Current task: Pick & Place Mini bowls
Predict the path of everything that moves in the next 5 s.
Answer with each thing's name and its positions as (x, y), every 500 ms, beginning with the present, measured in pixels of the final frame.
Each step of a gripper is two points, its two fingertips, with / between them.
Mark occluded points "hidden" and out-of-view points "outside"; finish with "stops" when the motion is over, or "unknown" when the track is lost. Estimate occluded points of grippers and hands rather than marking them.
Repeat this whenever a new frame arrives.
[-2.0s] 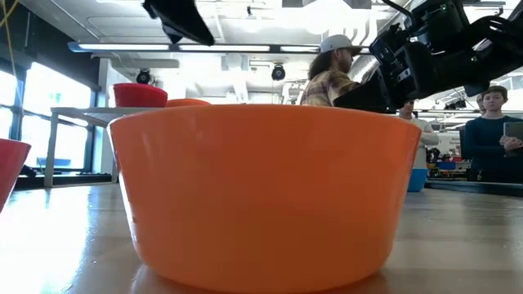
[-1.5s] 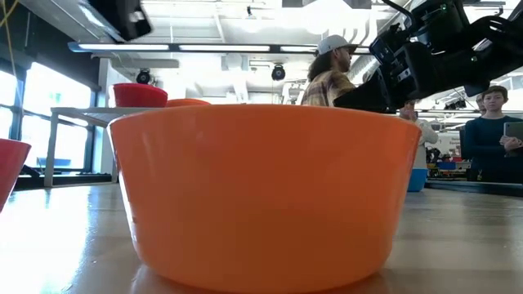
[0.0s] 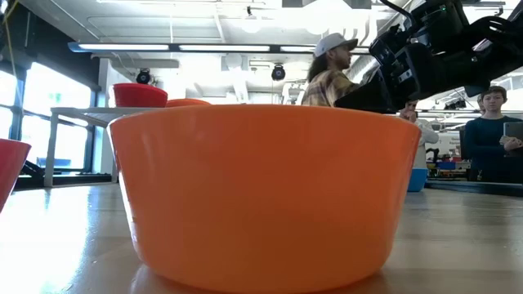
blue mini bowl: hidden hidden hidden (93, 161) (85, 175) (83, 178) (83, 178) (83, 178) (81, 177) (99, 139) (141, 62)
robot's left gripper: outside outside (24, 107)/(24, 107) (95, 147)/(95, 147) (85, 152)/(87, 151) (95, 112)/(87, 106) (54, 145)/(33, 144) (69, 157)/(42, 161) (55, 173)/(52, 174) (59, 149)/(58, 149) (151, 18)/(151, 18)

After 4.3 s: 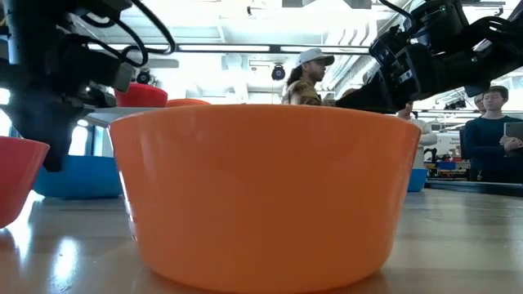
blue mini bowl: (80, 176) (127, 82) (162, 31) (151, 56) (145, 78) hidden hidden hidden hidden hidden hidden
robot's left gripper: (52, 171)/(52, 171) (111, 64)/(111, 64) (173, 3)/(173, 3) (162, 46)/(162, 46) (159, 72)/(159, 72) (145, 90)/(145, 90) (141, 89)/(144, 90) (152, 70)/(153, 70) (190, 37)/(190, 37) (195, 41)/(195, 41) (193, 45)/(193, 45)
robot's right gripper: (335, 105)/(335, 105) (335, 105)/(335, 105) (335, 105)/(335, 105) (335, 105)/(335, 105) (335, 105)/(335, 105) (336, 105)/(336, 105) (336, 105)/(336, 105) (336, 105)/(336, 105) (337, 107)/(337, 107) (354, 113)/(354, 113) (486, 72)/(472, 83)

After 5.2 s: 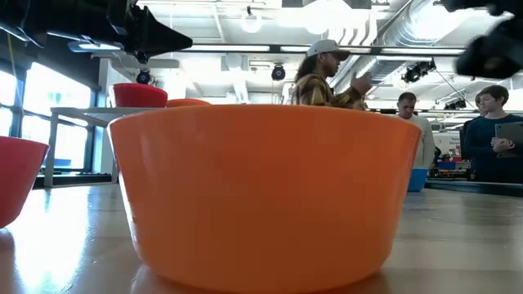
robot's left gripper: (194, 41)/(194, 41) (193, 45)/(193, 45) (193, 46)/(193, 46) (192, 47)/(192, 47) (192, 46)/(192, 46) (192, 49)/(192, 49) (191, 52)/(191, 52) (189, 57)/(189, 57) (194, 83)/(194, 83) (186, 108)/(184, 106) (183, 140)/(173, 136)
robot's right gripper: outside outside outside (460, 78)/(459, 78) (296, 142)/(296, 142) (248, 160)/(248, 160) (231, 157)/(234, 158) (223, 137)/(223, 137) (281, 102)/(281, 102) (314, 108)/(314, 108) (314, 110)/(314, 110)

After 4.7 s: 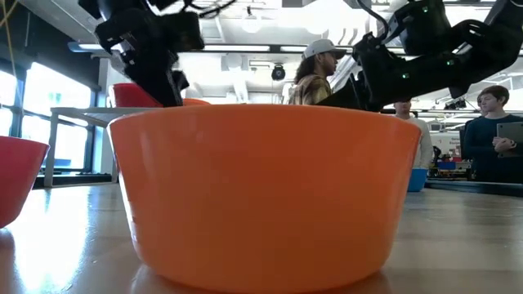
orange mini bowl: hidden hidden hidden hidden hidden (213, 53) (192, 65) (189, 91) (188, 96) stops
robot's left gripper: (185, 120)/(180, 117) (184, 151)/(172, 148) (188, 179)/(180, 182) (185, 189)/(184, 189) (205, 122)/(205, 122) (227, 33)/(227, 33) (203, 65)/(203, 65) (203, 93)/(203, 93) (198, 96)/(198, 96) (203, 95)/(203, 94) (200, 95)/(204, 94)

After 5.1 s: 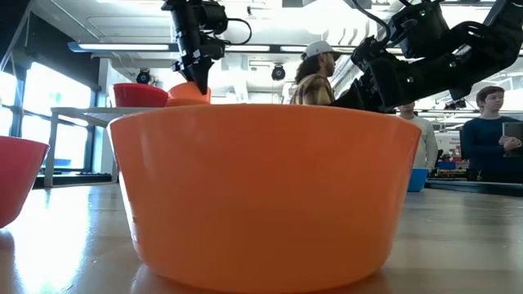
orange mini bowl: (189, 96) (189, 96) (187, 96) (187, 101) (188, 106) stops
red mini bowl: (11, 181) (11, 181) (11, 181) (11, 181) (11, 181) (11, 181) (11, 181) (11, 181) (11, 181) (11, 181) (29, 167)
robot's left gripper: (201, 95)/(204, 94) (198, 93)/(199, 92) (197, 93)/(198, 93) (196, 92)/(199, 92) (211, 76)/(211, 75) (244, 43)/(244, 43) (243, 71)/(243, 71) (244, 74)/(244, 74) (166, 67)/(161, 61) (56, 125)/(12, 105) (7, 175)/outside

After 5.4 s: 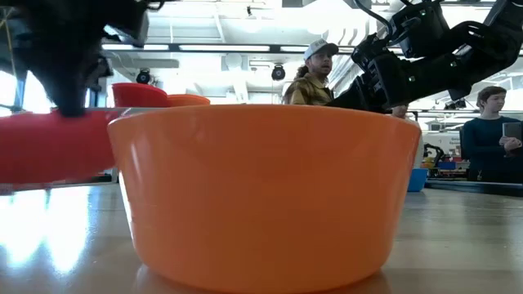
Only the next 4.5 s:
red mini bowl: (52, 147) (85, 150) (88, 164) (91, 177) (91, 177) (91, 177) (95, 165) (125, 100) (156, 38) (143, 62)
robot's left gripper: (77, 130)/(76, 130) (95, 137)/(95, 137) (81, 163)/(81, 163) (75, 155)/(81, 155) (97, 119)/(94, 116) (87, 157)/(73, 159) (78, 180)/(75, 181) (149, 73)/(149, 73) (165, 18)/(165, 18) (154, 54)/(154, 54)

